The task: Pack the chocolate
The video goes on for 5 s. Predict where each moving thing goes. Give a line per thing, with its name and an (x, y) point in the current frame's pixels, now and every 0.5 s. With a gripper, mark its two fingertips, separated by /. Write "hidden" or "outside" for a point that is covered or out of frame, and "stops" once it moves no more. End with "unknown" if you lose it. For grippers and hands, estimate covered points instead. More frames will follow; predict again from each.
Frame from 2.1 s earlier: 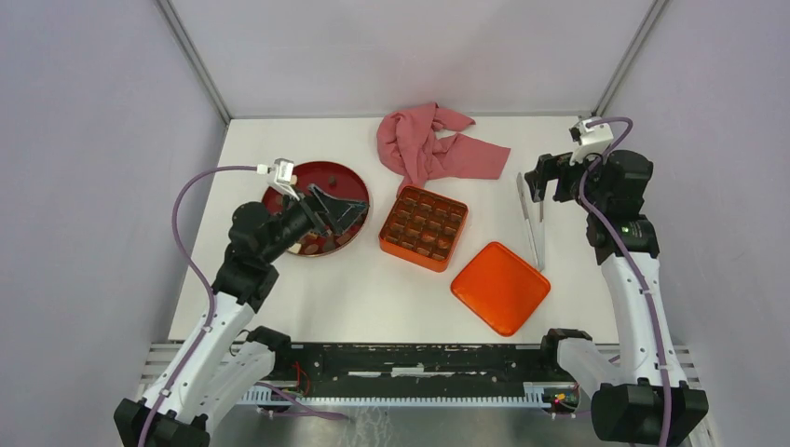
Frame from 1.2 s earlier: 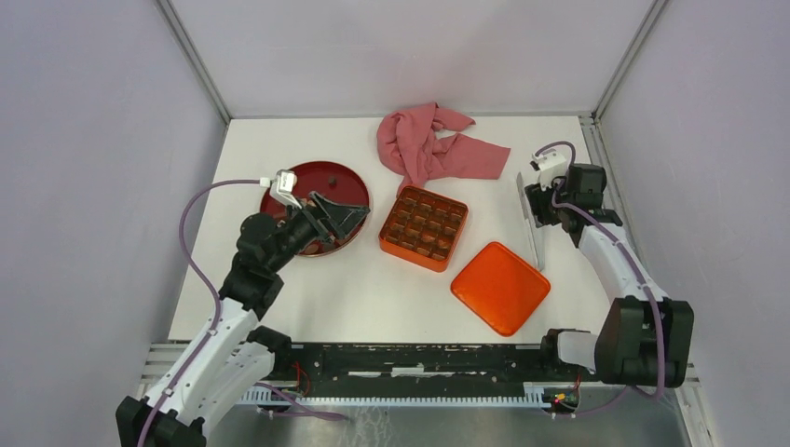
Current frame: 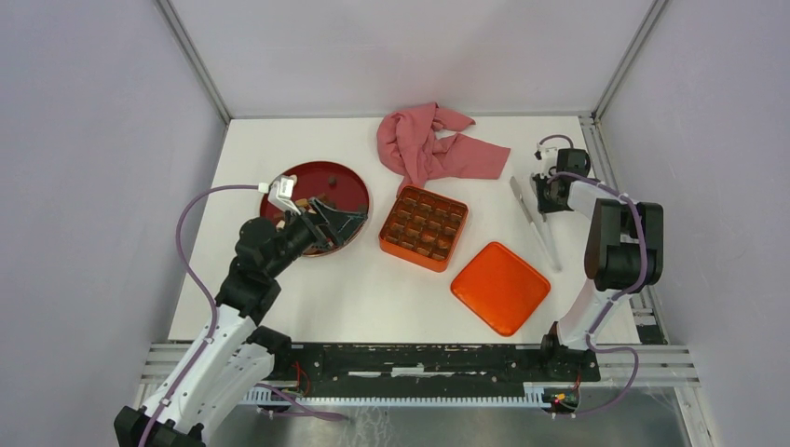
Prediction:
metal tongs with white handle: (536, 221) (506, 205) (476, 189) (464, 188) (459, 192) (458, 194) (462, 189) (467, 181) (468, 175) (464, 171) (463, 171)
robot's left gripper: (346, 216)/(365, 214) (363, 209)/(374, 219) (415, 211)/(421, 236) (450, 194)/(458, 220) (470, 193)/(472, 197) (475, 207)/(475, 207) (460, 195)/(466, 221) (438, 212)/(444, 244) (465, 195)/(470, 222) (479, 193)/(486, 213) (485, 190)/(492, 207)
robot's right gripper: (542, 208)/(543, 208) (538, 179)/(538, 179) (469, 168)/(469, 168) (453, 176)/(453, 176) (448, 180)/(448, 180) (446, 180)/(446, 180) (451, 174)/(451, 174) (457, 163)/(457, 163) (453, 156)/(453, 156) stops

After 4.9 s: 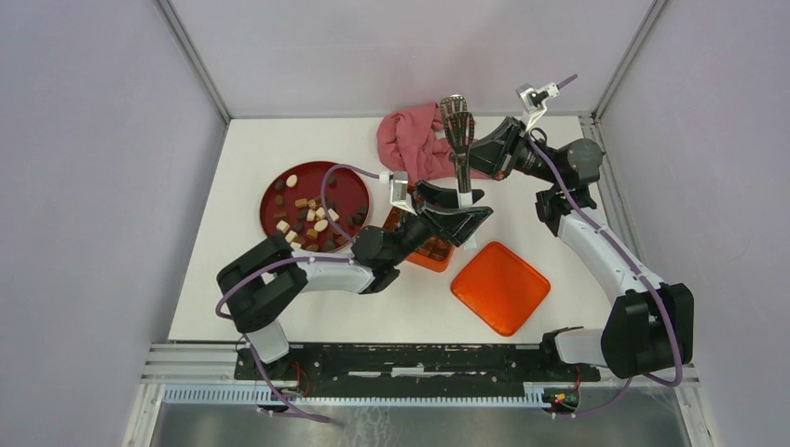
metal tongs with white handle: (463, 170) (462, 173) (462, 174) (463, 175) (464, 175) (460, 174) (455, 173) (451, 172) (405, 171) (369, 181) (344, 191)
robot's left gripper: (484, 191)/(491, 207) (487, 190)/(494, 202) (488, 193)/(493, 200) (486, 193)/(491, 207) (489, 182)/(493, 197) (488, 181)/(492, 195) (488, 182)/(491, 190) (472, 181)/(474, 187) (423, 180)/(424, 183) (377, 189)/(386, 187) (333, 224)/(346, 223)
robot's right gripper: (450, 153)/(450, 153) (451, 155)/(451, 155) (451, 158)/(451, 156) (452, 156)/(452, 155) (453, 156)/(453, 156) (458, 151)/(458, 151) (457, 152)/(457, 151) (458, 157)/(459, 150) (483, 158)/(486, 147) (489, 184)/(496, 174) (491, 197)/(497, 187)

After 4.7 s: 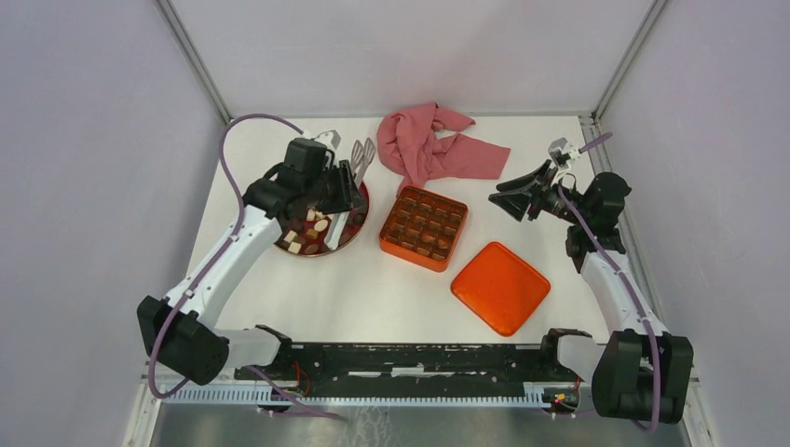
metal tongs with white handle: (349, 193) (340, 190) (330, 187) (320, 184) (320, 184) (320, 182) (318, 184) (318, 195) (346, 207) (391, 210) (392, 211)
robot's left gripper: (353, 204)/(364, 202) (322, 215)/(335, 214) (316, 206)/(329, 205) (315, 204)/(327, 204) (315, 208)/(327, 208) (318, 205)/(328, 205) (316, 203)/(327, 203) (316, 213)/(326, 213) (350, 214)/(360, 214) (390, 224)/(400, 226) (386, 224)/(396, 226)

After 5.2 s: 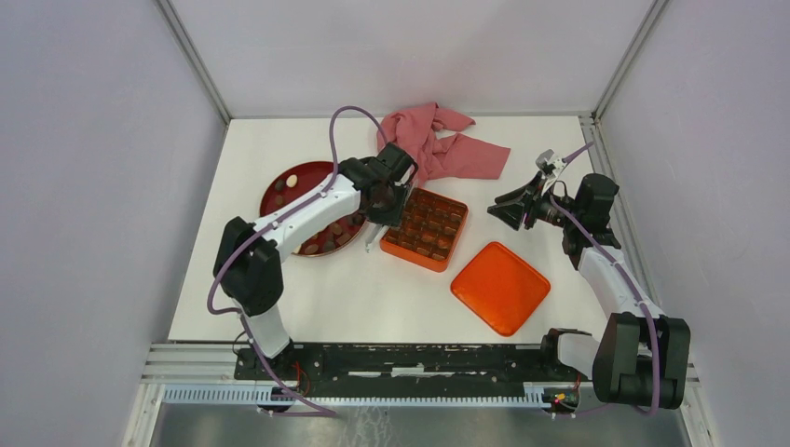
metal tongs with white handle: (393, 211) (394, 211) (394, 211) (394, 211) (394, 210) (392, 208) (367, 208) (302, 212) (309, 203) stops
robot's left gripper: (387, 225)/(397, 227) (388, 225)/(398, 227) (386, 228)/(396, 231) (386, 227)/(396, 229) (386, 224)/(396, 226) (385, 222)/(397, 225) (361, 199)/(371, 199) (300, 228)/(310, 227) (301, 225)/(311, 226) (298, 218)/(308, 222) (298, 217)/(308, 221)

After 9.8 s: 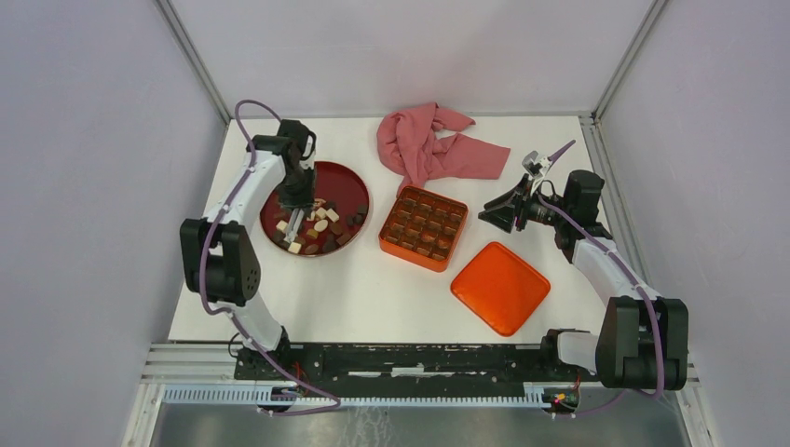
metal tongs with white handle: (301, 199) (306, 214) (342, 218) (378, 223) (395, 225) (398, 226) (401, 227) (375, 224) (348, 220) (325, 219) (330, 231)
robot's left gripper: (299, 216)/(308, 216) (310, 226)/(318, 224) (348, 225)/(354, 224) (390, 228)/(396, 228) (403, 236)/(410, 237) (402, 238)/(409, 239) (402, 240)/(410, 241) (401, 240)/(411, 241) (380, 217)/(389, 217) (323, 232)/(333, 232) (330, 247)/(341, 247)

